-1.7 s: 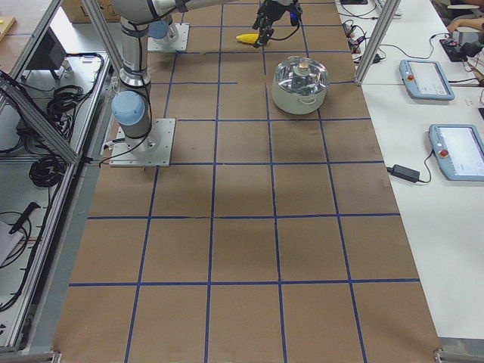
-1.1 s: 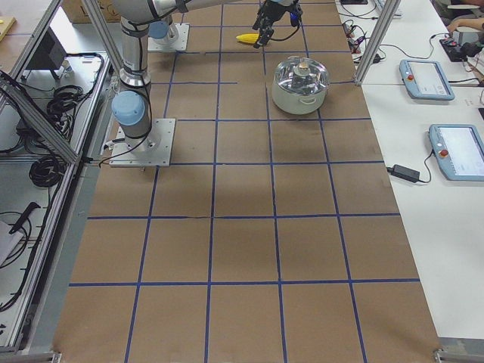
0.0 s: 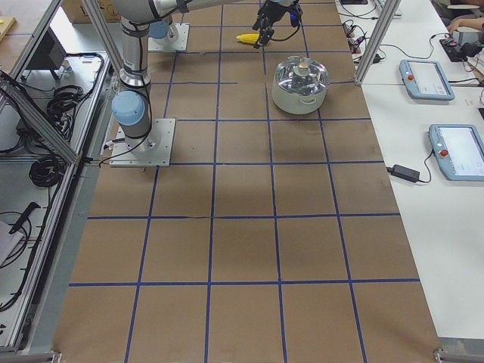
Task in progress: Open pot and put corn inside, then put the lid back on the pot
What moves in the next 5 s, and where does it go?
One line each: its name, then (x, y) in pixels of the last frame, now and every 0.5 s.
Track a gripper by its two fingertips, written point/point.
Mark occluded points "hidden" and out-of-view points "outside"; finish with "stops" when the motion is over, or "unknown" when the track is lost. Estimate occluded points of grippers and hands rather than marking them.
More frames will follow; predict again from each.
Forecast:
robot's left gripper: outside outside outside outside outside outside outside outside/(267, 9) (263, 10)/(263, 19) (262, 20)/(261, 30) (262, 28)/(261, 38)
robot's right gripper: (254, 32)/(255, 48) (271, 38)/(274, 53) (287, 38)/(291, 52) (294, 48)/(299, 63) (298, 53)/(303, 66) (307, 54)/(312, 67) (307, 57)/(312, 70) (302, 60)/(307, 73) stops

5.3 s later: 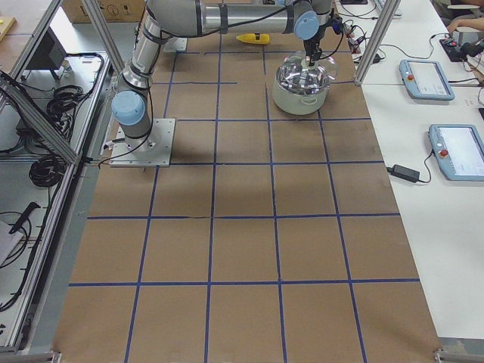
glass pot lid: (308, 70) (302, 67) (297, 63) (293, 60) (291, 57) (290, 55) (290, 59) (291, 64) (292, 70) stops
yellow corn cob: (253, 39) (253, 39) (253, 39) (255, 34) (259, 22) (263, 11) (274, 18) (287, 29) (300, 40) (299, 57) (298, 73)
robot's left gripper: (261, 30)/(259, 40) (259, 32)/(258, 41) (259, 33)/(258, 42) (259, 35)/(259, 40) (262, 25)/(262, 28) (266, 9)/(267, 12) (273, 11)/(274, 13) (289, 19)/(291, 21) (305, 39)/(307, 40) (305, 52)/(307, 53) (303, 55)/(309, 58)
robot's right gripper: (308, 58)/(311, 65) (313, 51)/(317, 59) (304, 55)/(307, 63) (291, 45)/(293, 54) (289, 42)/(292, 50) (290, 41)/(292, 50) (290, 41)/(292, 50) (292, 50)/(294, 60) stops

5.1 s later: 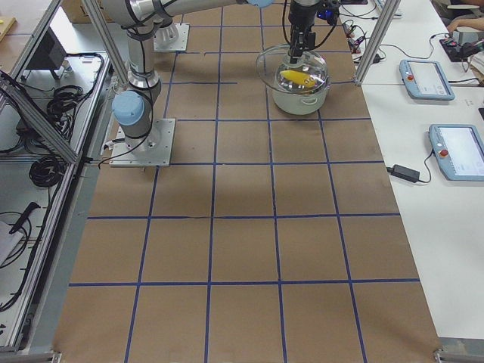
glass pot lid: (292, 69) (294, 66) (296, 64) (297, 67) (298, 70) (300, 72) (301, 73) stops
yellow corn cob: (297, 78) (300, 85) (302, 89) stops
robot's left gripper: (303, 53)/(310, 57) (305, 38)/(312, 43) (297, 4)/(301, 10) outside outside outside outside outside stops
robot's right gripper: (293, 53)/(294, 63) (293, 50)/(294, 60) (297, 50)/(299, 59) (297, 56)/(300, 64) (297, 60)/(301, 68) (298, 62)/(302, 69) (299, 63)/(303, 70) (301, 65)/(305, 72) (301, 66)/(305, 73) (301, 66)/(305, 73) (305, 55)/(313, 68)

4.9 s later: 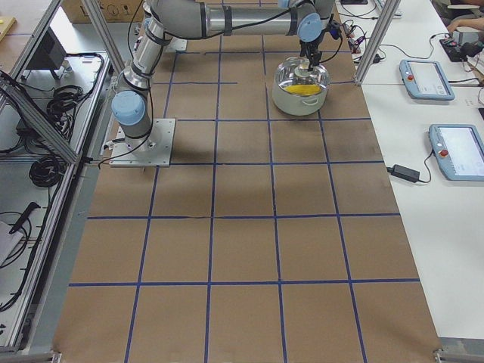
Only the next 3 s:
robot's right gripper: (302, 58)/(310, 71) (311, 48)/(318, 62) (305, 42)/(312, 57) (283, 40)/(289, 55) (276, 42)/(282, 57) stops

